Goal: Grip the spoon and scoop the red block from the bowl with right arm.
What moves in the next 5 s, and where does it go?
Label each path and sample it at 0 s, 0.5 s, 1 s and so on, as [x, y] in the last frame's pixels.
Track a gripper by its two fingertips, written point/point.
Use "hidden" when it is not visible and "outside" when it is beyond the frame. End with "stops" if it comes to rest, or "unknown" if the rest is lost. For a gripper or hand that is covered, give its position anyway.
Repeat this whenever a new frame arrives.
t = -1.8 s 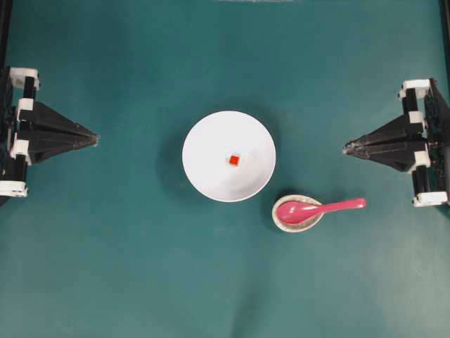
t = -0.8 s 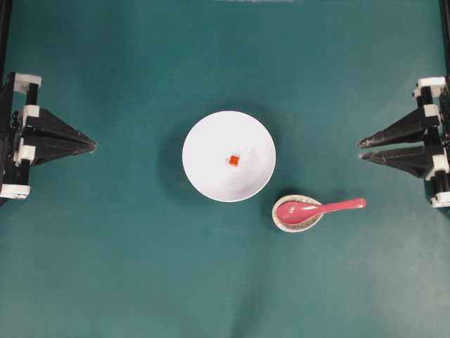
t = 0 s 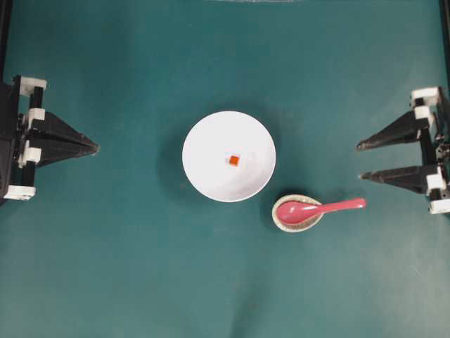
robot's right gripper: [367, 187]/[360, 138] [362, 209]/[352, 165] [363, 213]/[355, 171] [365, 213]/[358, 173] [359, 215]/[352, 176] [354, 220]/[347, 181] [352, 225]/[344, 187] [345, 229]/[337, 191] [345, 227]/[337, 188] stops

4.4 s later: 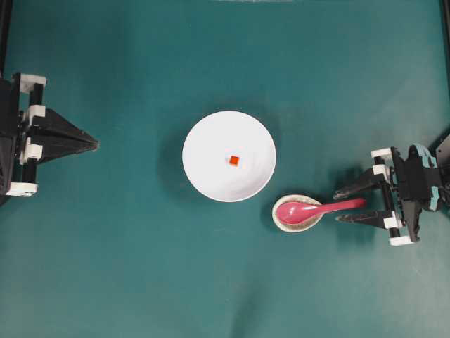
robot's right gripper: [346, 226]/[339, 188] [347, 226]/[339, 188] [347, 224]/[340, 191] [346, 223]/[340, 192] [346, 223]/[339, 192] [344, 222]/[338, 194] [342, 220]/[338, 196] [345, 223]/[340, 199] [348, 216]/[343, 192] [347, 213]/[343, 188] [348, 218]/[342, 185]

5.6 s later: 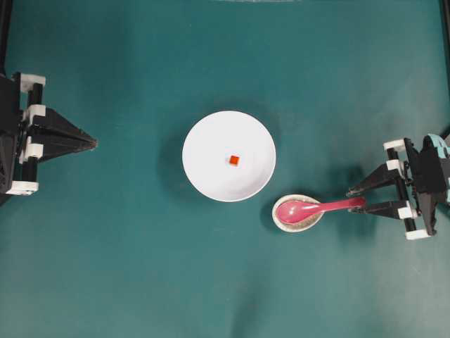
pink spoon: [316, 208] [316, 208] [316, 208] [316, 208] [316, 208] [316, 208] [316, 208] [316, 208] [313, 207] [310, 204] [307, 189]
robot's right gripper: [358, 218]/[351, 184] [358, 219]/[350, 186] [351, 220]/[343, 187] [351, 220]/[344, 187] [351, 220]/[344, 187] [350, 219]/[344, 189] [349, 219]/[342, 189] [348, 216]/[343, 192] [342, 217]/[337, 193] [336, 219]/[331, 194] [340, 200]/[337, 174]

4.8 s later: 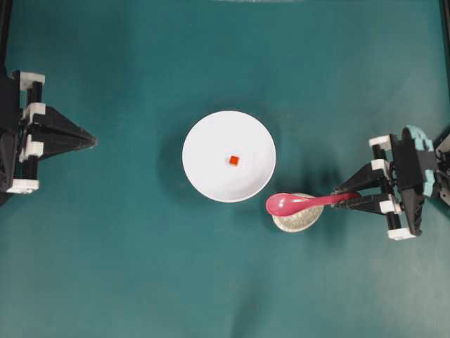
pink spoon: [307, 203] [305, 180] [300, 167] [289, 159] [279, 151] [275, 149] [270, 147] [267, 151] [264, 154] [261, 158] [249, 156]
small red block: [234, 161] [234, 161] [234, 161] [234, 161] [234, 161] [234, 161] [234, 161] [233, 160] [233, 160] [232, 160] [221, 157]
robot's right gripper: [340, 212]/[336, 186] [342, 187]/[340, 161] [332, 176]/[331, 148] [319, 162]/[320, 135] [307, 158]/[310, 132] [294, 154]/[298, 129] [280, 149]/[284, 124] [276, 151]/[280, 126] [275, 158]/[279, 133] [270, 159]/[274, 135] [253, 158]/[257, 134]

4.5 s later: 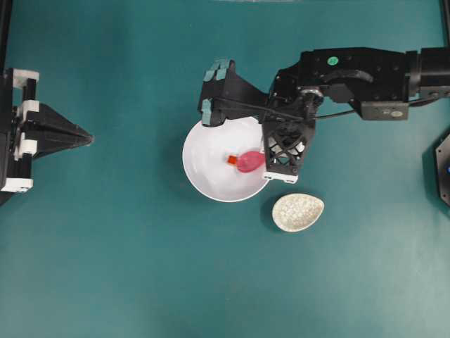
pink spoon: [261, 158] [249, 156] [238, 154] [233, 154] [230, 153] [227, 151] [228, 150] [232, 149] [238, 149] [254, 149] [270, 150]
small red block: [232, 160] [221, 157] [210, 155] [205, 153] [200, 152] [198, 151] [195, 150] hidden hidden hidden hidden
robot's right gripper: [270, 159]/[274, 135] [253, 158]/[257, 134] [246, 156]/[250, 132] [241, 155]/[246, 131] [238, 154]/[242, 130] [236, 153]/[241, 129] [236, 151]/[241, 126] [242, 151]/[248, 127] [249, 152]/[255, 128] [271, 147]/[277, 122] [293, 151]/[299, 127]

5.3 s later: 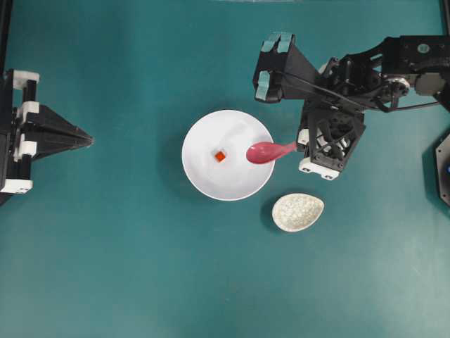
pink spoon: [279, 150] [274, 152] [265, 154] [251, 156] [237, 151] [232, 148] [228, 148] [229, 149] [234, 147] [236, 145] [236, 143]
small red block: [220, 156] [220, 156] [220, 156] [218, 156] [207, 150] [202, 147] [199, 148] [201, 147] [208, 144] [211, 141] [213, 139]
robot's right gripper: [295, 153]/[300, 128] [290, 153]/[295, 128] [276, 156]/[280, 132] [260, 158]/[265, 135] [246, 154]/[251, 130] [240, 150]/[245, 127] [243, 154]/[248, 131] [245, 156]/[250, 132] [255, 155]/[260, 130] [265, 158]/[269, 133] [268, 152]/[272, 126]

